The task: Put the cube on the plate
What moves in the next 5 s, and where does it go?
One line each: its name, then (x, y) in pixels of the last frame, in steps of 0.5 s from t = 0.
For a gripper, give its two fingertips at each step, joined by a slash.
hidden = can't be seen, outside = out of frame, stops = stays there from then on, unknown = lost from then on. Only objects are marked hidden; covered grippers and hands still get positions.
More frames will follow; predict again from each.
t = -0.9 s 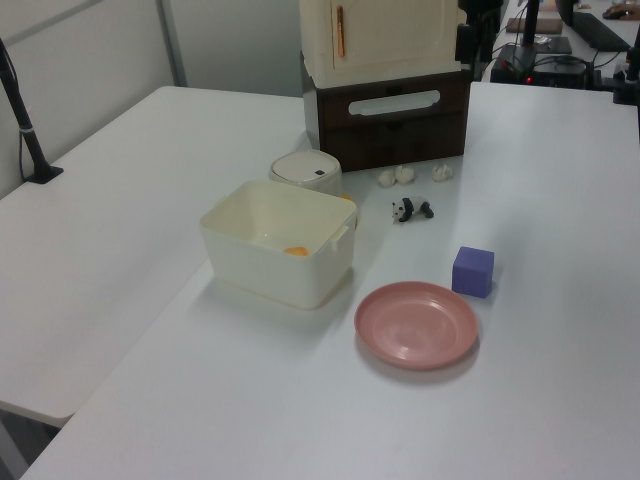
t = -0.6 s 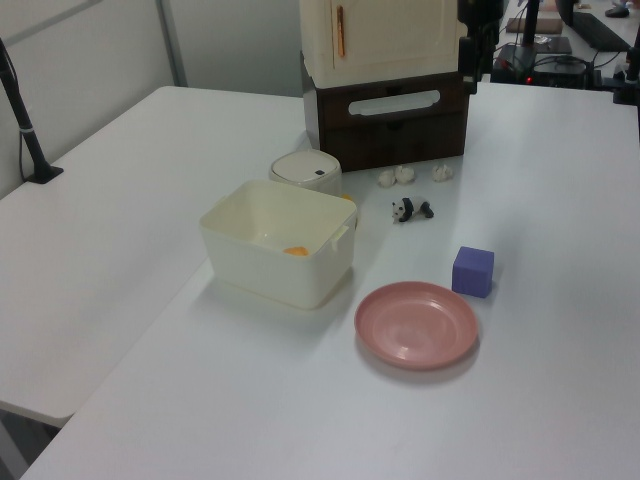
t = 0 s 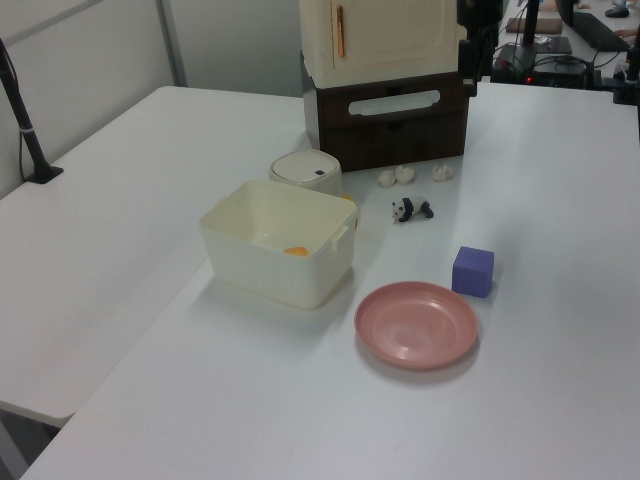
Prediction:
purple cube: (473, 272) (473, 272) (473, 272) (473, 272) (473, 272) (473, 274) (473, 275) (473, 275) (475, 275) (467, 260) (436, 269)
gripper: (487, 77)/(472, 96) (478, 107)/(466, 128) (457, 172)/(447, 200) (460, 243)/(450, 275) (465, 254)/(455, 287) (464, 243)/(453, 275) (484, 223)/(477, 254) (479, 236)/(469, 265) (470, 255)/(458, 284) (477, 257)/(471, 275) (437, 250)/(423, 265)

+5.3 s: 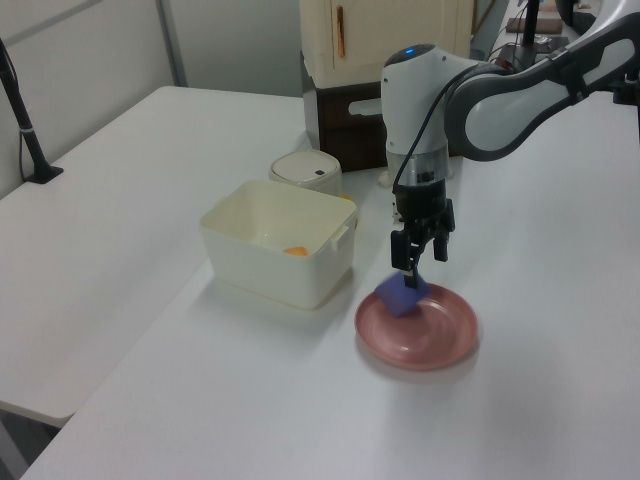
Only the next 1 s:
purple cube: (403, 292) (416, 302) (423, 308)
gripper: (440, 261)/(414, 285) (444, 202)/(420, 227) (474, 99)/(461, 125)

